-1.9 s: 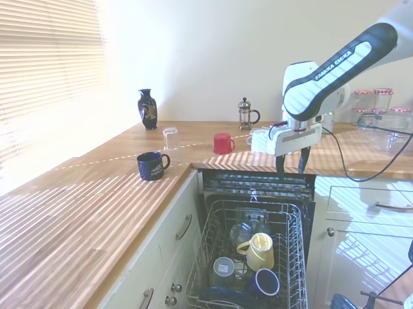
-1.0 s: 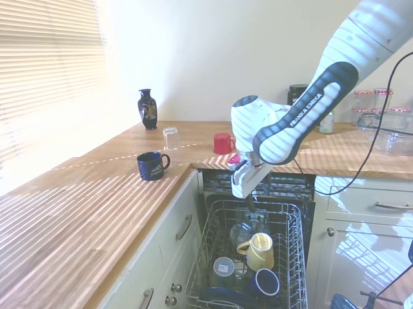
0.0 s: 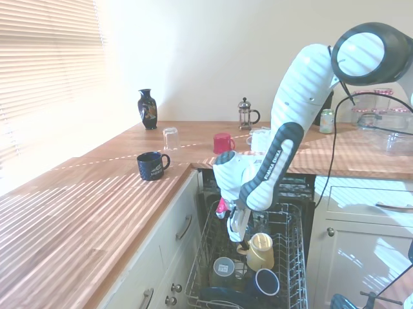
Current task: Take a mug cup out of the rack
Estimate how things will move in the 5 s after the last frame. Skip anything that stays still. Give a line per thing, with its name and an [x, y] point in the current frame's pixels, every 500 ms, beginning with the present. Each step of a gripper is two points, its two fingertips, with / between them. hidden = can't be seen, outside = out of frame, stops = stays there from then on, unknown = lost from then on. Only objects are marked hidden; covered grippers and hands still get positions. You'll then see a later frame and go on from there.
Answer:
yellow mug: [259, 252] [259, 252] [262, 253] [265, 253] [267, 252] [266, 252] [268, 250] [268, 250] [271, 244] [273, 239] [270, 228]
gripper: [251, 230]/[246, 247] [247, 240]/[244, 258] [250, 244]/[249, 263] [255, 244]/[256, 262] [256, 244]/[257, 261] [252, 257]/[252, 267] [254, 255]/[254, 257] [255, 254]/[255, 256] [253, 241]/[252, 243] [255, 234]/[254, 235] [252, 228]/[252, 230]

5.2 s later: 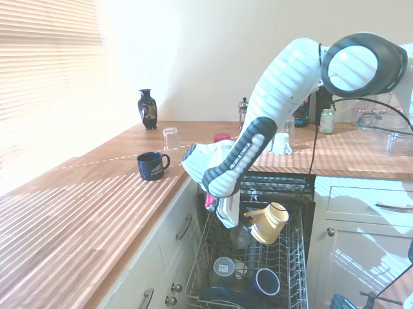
yellow mug: [268, 223] [273, 196] [275, 173] [273, 160] [271, 149] [270, 146] [269, 145] stops
gripper: [249, 220]/[249, 221] [253, 195]/[253, 197] [256, 171]/[256, 173] [255, 154]/[255, 155] [254, 149]/[254, 150] [254, 148]/[254, 149] [252, 150]/[252, 152] [254, 151]/[254, 152] [253, 153]/[254, 154] [251, 153]/[252, 157] [241, 141]/[241, 151]

